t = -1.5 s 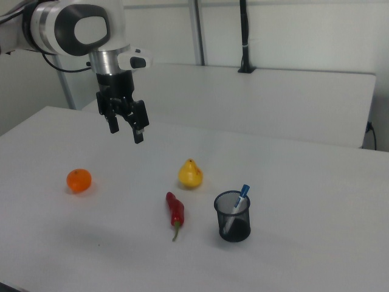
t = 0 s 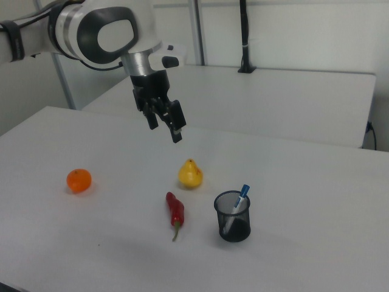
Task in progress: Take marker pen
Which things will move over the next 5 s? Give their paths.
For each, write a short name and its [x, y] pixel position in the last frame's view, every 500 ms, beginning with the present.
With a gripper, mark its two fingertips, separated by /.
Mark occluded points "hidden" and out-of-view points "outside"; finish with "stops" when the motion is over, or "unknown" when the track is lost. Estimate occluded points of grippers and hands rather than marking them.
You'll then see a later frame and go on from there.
white marker pen with blue cap: [236, 209] [236, 209] [236, 210] [236, 210] [236, 211] [237, 205] [239, 193] [230, 168] [202, 160] [154, 173] [127, 186]
gripper: [178, 141]/[156, 129] [236, 155]/[215, 142] [254, 190]/[234, 177] [259, 195]/[245, 184] [259, 195]/[250, 188] [255, 193]/[251, 190] [256, 179]/[253, 176] [256, 138]/[252, 135] [205, 136]/[201, 134] [160, 147]/[157, 146] [139, 173]/[135, 172]

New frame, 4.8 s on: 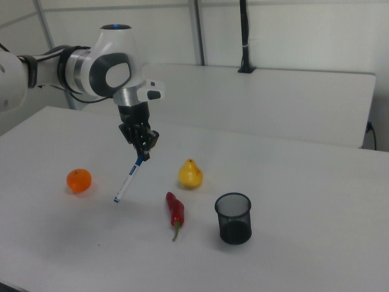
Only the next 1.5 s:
white marker pen with blue cap: [129, 179] [126, 192] [123, 204] [120, 214]
gripper: [148, 160]/[144, 159] [134, 182]/[131, 181] [134, 190]/[131, 189] [141, 189]/[128, 186]

